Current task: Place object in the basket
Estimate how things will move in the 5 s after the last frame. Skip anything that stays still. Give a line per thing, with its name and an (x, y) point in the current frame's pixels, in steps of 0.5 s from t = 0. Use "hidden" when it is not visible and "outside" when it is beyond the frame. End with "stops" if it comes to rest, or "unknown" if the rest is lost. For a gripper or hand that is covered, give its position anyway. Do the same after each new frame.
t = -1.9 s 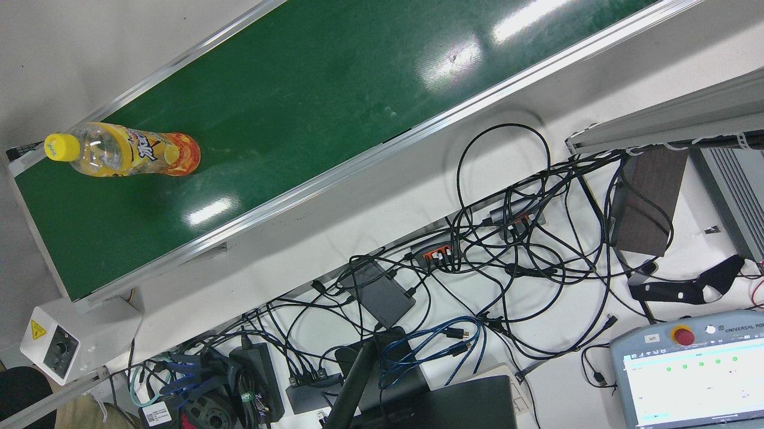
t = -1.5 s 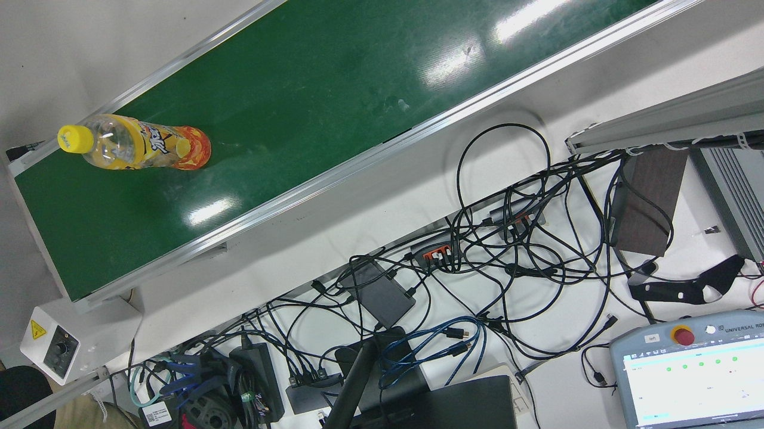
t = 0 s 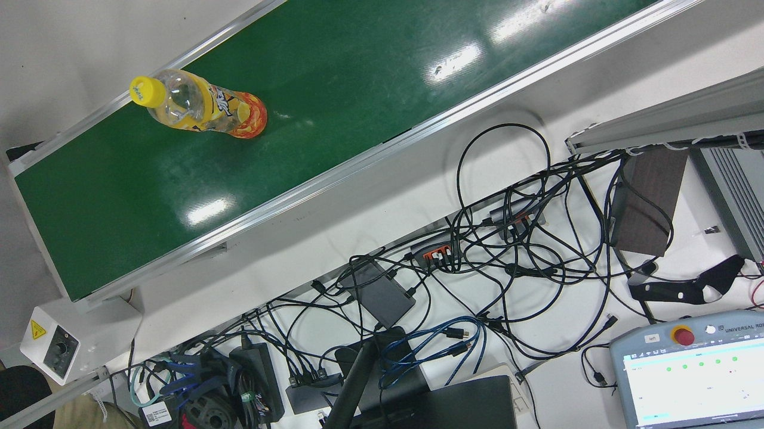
iced tea bottle with yellow cap: (199, 105) (215, 94) (232, 83) (252, 71) (272, 59) (295, 47) (321, 32) (352, 24) (384, 20) (416, 15) (440, 10)

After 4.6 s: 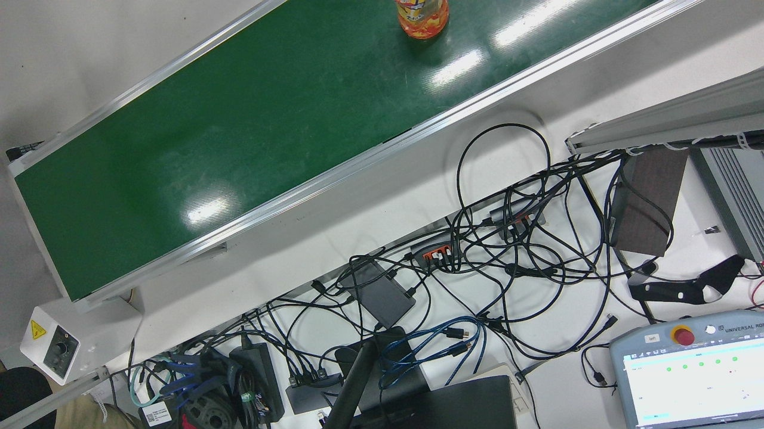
iced tea bottle with yellow cap: (423, 14) (444, 9) (464, 5) hidden hidden hidden hidden hidden hidden hidden hidden

